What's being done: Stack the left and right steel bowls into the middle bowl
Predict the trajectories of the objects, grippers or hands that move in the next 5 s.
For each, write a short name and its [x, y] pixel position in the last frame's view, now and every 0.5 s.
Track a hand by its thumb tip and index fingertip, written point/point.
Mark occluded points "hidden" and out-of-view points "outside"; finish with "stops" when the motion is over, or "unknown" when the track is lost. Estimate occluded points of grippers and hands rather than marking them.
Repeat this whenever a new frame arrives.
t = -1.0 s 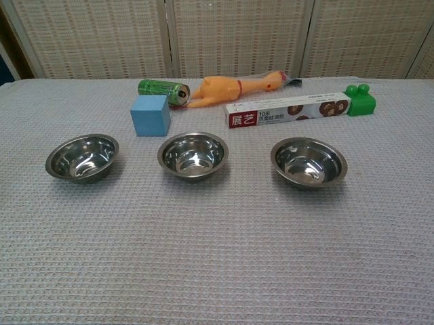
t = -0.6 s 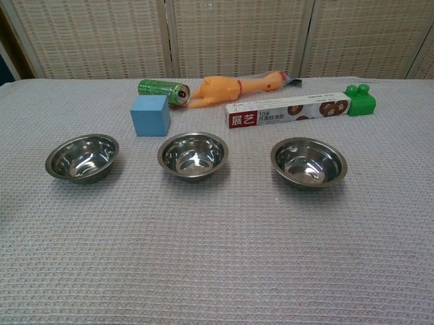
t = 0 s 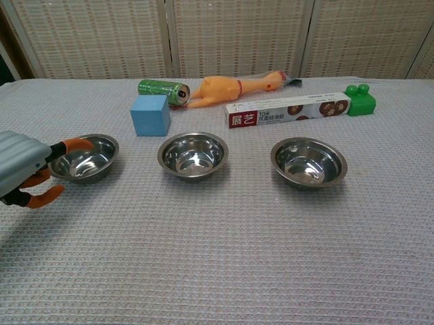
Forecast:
steel bowl: [83, 158] [89, 154] [122, 139] [165, 132] [185, 149] [193, 156] stops
steel bowl: [309, 163] [309, 163] [309, 163] [309, 163] [309, 163] [309, 163] [308, 155] [307, 133] [229, 112] [192, 152] [192, 154]
left robot hand: [63, 188]/[92, 145] [75, 178]/[84, 166] [103, 158]/[104, 152] [134, 148]/[141, 132] [124, 156]/[147, 113] [88, 157]/[115, 100] outside outside outside outside outside
right robot hand: outside outside outside outside outside outside [331, 192]/[320, 170] [308, 167]/[313, 159] [232, 146]/[237, 137] [207, 162]/[193, 138] [297, 147]/[267, 69]

